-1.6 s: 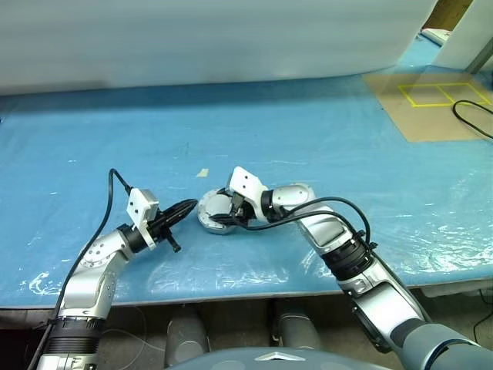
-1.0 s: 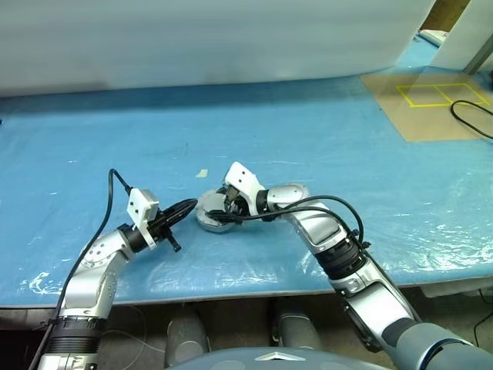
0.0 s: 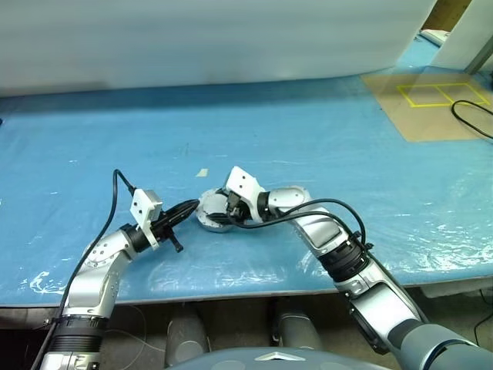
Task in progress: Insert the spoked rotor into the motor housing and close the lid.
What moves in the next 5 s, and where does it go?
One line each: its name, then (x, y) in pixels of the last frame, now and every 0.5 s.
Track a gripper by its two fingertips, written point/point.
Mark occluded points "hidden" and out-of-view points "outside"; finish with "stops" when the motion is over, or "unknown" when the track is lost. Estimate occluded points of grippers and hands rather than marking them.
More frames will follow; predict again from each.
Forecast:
round silver motor housing with lid: (217, 210) (219, 210) (220, 210) (221, 210) (229, 212) stops
left gripper: (197, 200)/(200, 202) (201, 200)/(203, 202) (203, 201)/(205, 203) (204, 205)/(207, 207) (207, 203)/(209, 206) (205, 210)/(208, 212) (202, 201)/(204, 204) (210, 206)/(213, 208) (214, 207)/(216, 210) stops
right gripper: (206, 216)/(215, 192) (208, 217)/(216, 192) (209, 217)/(216, 192) (213, 218)/(223, 188) (221, 214)/(234, 190) (223, 222)/(233, 192) (223, 222)/(231, 190) (223, 222)/(231, 189) (224, 221)/(233, 190) (221, 219)/(231, 188) (216, 217)/(226, 187)

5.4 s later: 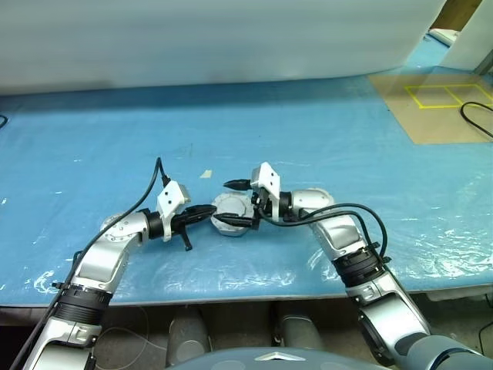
round silver motor housing with lid: (232, 214) (232, 214) (231, 214) (230, 214) (228, 215) (227, 217) (225, 220) (220, 219) (215, 197) (220, 158) (218, 155)
left gripper: (215, 206)/(217, 208) (215, 206)/(218, 209) (214, 207)/(217, 209) (211, 207)/(214, 209) (210, 207)/(212, 209) (211, 205)/(213, 208) (213, 203)/(215, 206) (203, 184)/(205, 186) (187, 157)/(188, 159) (193, 159)/(193, 162) (205, 157)/(203, 168)
right gripper: (213, 216)/(223, 185) (226, 209)/(235, 197) (235, 206)/(241, 210) (235, 202)/(241, 213) (238, 205)/(242, 213) (241, 212)/(243, 217) (240, 218)/(242, 221) (234, 218)/(238, 220) (231, 195)/(234, 201) (238, 158)/(238, 168) (235, 156)/(236, 166)

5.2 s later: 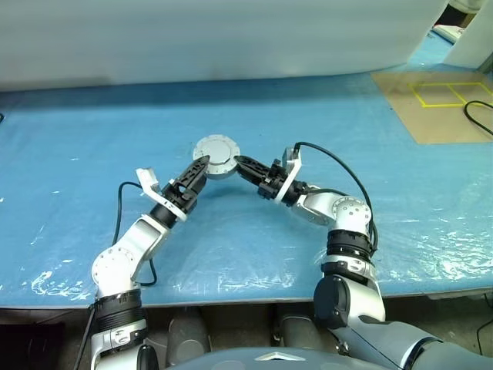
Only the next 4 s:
round silver motor housing with lid: (216, 156) (209, 163) (197, 160) (183, 162) (163, 169) (148, 173) (136, 179) (143, 174) (141, 175)
left gripper: (210, 155)/(206, 170) (218, 153)/(213, 167) (204, 151)/(201, 164) (190, 152)/(188, 165) (169, 157)/(168, 171) (151, 156)/(153, 176) (102, 168)/(108, 187) (108, 135)/(83, 147) (173, 168)/(187, 187)
right gripper: (233, 157)/(234, 168) (227, 163)/(230, 173) (231, 151)/(231, 165) (233, 140)/(230, 157) (229, 142)/(227, 159) (226, 144)/(223, 160) (222, 151)/(223, 163) (220, 165)/(235, 160) (234, 187)/(248, 170)

